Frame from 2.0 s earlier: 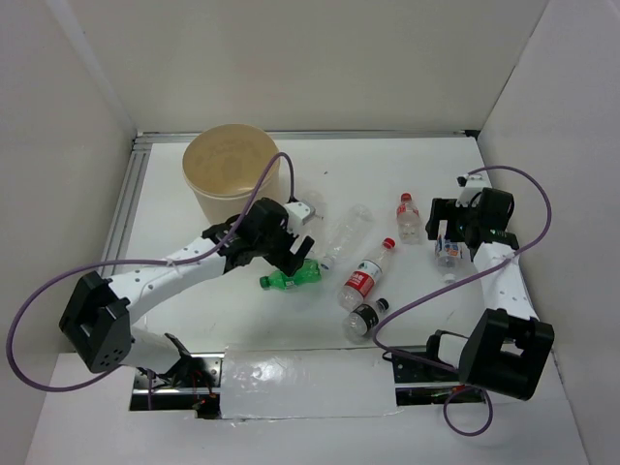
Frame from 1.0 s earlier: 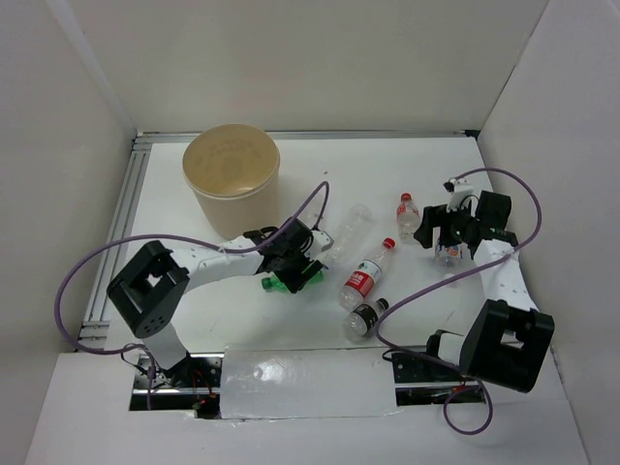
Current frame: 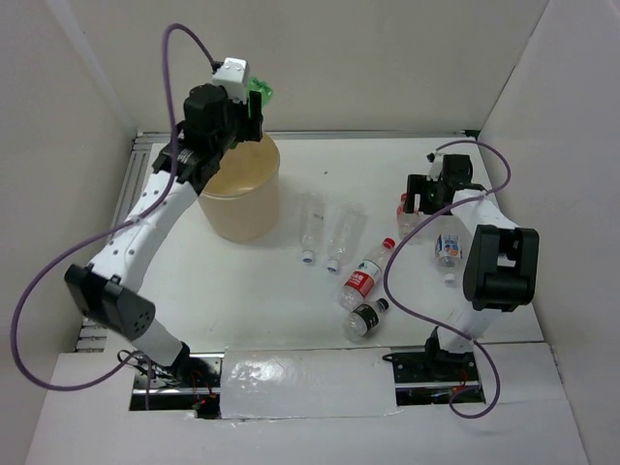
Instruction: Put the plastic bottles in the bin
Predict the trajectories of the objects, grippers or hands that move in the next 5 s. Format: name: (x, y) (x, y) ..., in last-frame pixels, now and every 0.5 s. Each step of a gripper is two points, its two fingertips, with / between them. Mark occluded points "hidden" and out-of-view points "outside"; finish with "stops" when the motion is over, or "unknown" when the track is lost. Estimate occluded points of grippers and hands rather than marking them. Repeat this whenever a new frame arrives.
small red-capped bottle: (409, 219) (413, 219) (410, 179) (337, 143) (250, 171) (243, 185) (241, 188) hidden (241, 188) hidden hidden
clear unlabelled bottle: (311, 226) (311, 226) (311, 226) (311, 226) (311, 226) (311, 226) (311, 221) (310, 146) (247, 148) hidden (227, 185)
robot's left gripper: (235, 112)/(262, 116) (236, 132)/(270, 138) (277, 184)/(309, 200) (272, 273)/(299, 285) (284, 280)/(311, 293) (296, 244)/(324, 255) (304, 224)/(314, 228) (310, 171)/(324, 176) (226, 141)/(242, 140) (220, 146)/(256, 147) (275, 253)/(303, 268)
robot's right gripper: (404, 209)/(430, 211) (401, 216)/(427, 217) (400, 208)/(418, 207) (296, 121)/(307, 105) (237, 156)/(248, 136) (321, 107)/(338, 94) (382, 197)/(402, 189) (376, 211)/(394, 205) (344, 203)/(363, 200) (338, 218)/(360, 218) (337, 221)/(349, 220)

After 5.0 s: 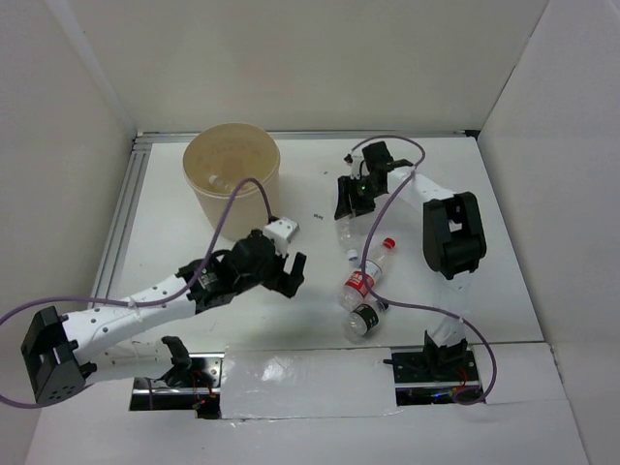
clear unlabelled bottle: (347, 227) (316, 107) (225, 132) (210, 142) (213, 152) (233, 177) hidden hidden (248, 178) stops
large red-labelled bottle: (365, 275) (365, 275) (365, 275) (365, 275) (357, 250) (332, 176) (252, 134) (222, 159) (205, 173) stops
small black-labelled bottle: (364, 319) (364, 319) (364, 319) (364, 319) (367, 321) (372, 330) stops
blue-labelled bottle: hidden hidden (449, 249) (449, 249) (449, 249) (449, 249) (448, 249) (446, 249) (440, 244) (355, 144) (256, 113)
robot's left gripper: (275, 260)/(303, 276) (288, 299)/(312, 315) (293, 306)/(317, 324) (340, 274)/(363, 295) (360, 280)/(365, 285) (322, 198)/(335, 204) (243, 154)/(258, 156) (229, 152)/(265, 159) (292, 253)/(318, 270) (328, 295)/(347, 320) (323, 315)/(341, 340)
robot's right gripper: (337, 217)/(349, 216) (302, 105)/(311, 92) (209, 130)/(220, 103) (325, 98)/(328, 96) (440, 163)/(466, 163) (437, 198)/(452, 199) (431, 208)/(455, 207) (436, 226)/(464, 227) (435, 239)/(449, 239) (366, 135)/(375, 123) (242, 107)/(248, 92)

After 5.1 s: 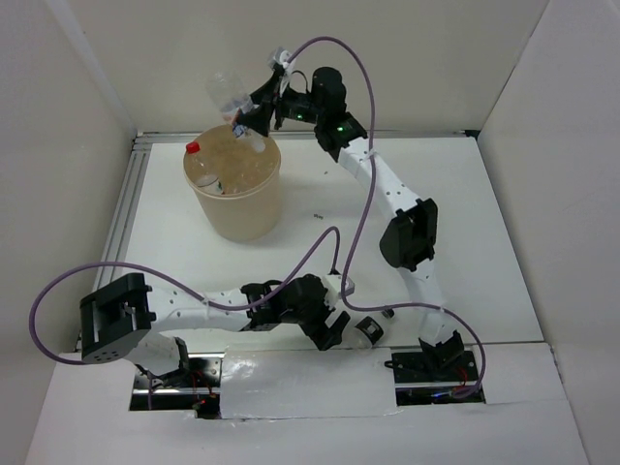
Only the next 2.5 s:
small black-labelled bottle: (370, 330) (370, 330) hidden hidden (271, 131) hidden
blue-labelled bottle: (235, 110) (235, 176) (231, 175) (231, 175) hidden (231, 175)
robot's left gripper: (323, 315)/(341, 340) (350, 304)/(367, 330) (358, 323)/(369, 341) (337, 248)/(354, 264) (248, 139)/(274, 144) (225, 156)/(260, 160)
robot's right gripper: (235, 119)/(244, 99) (305, 102)/(324, 82) (435, 160)/(457, 156) (437, 198)/(437, 198) (425, 223)/(429, 221) (418, 238)/(436, 228)

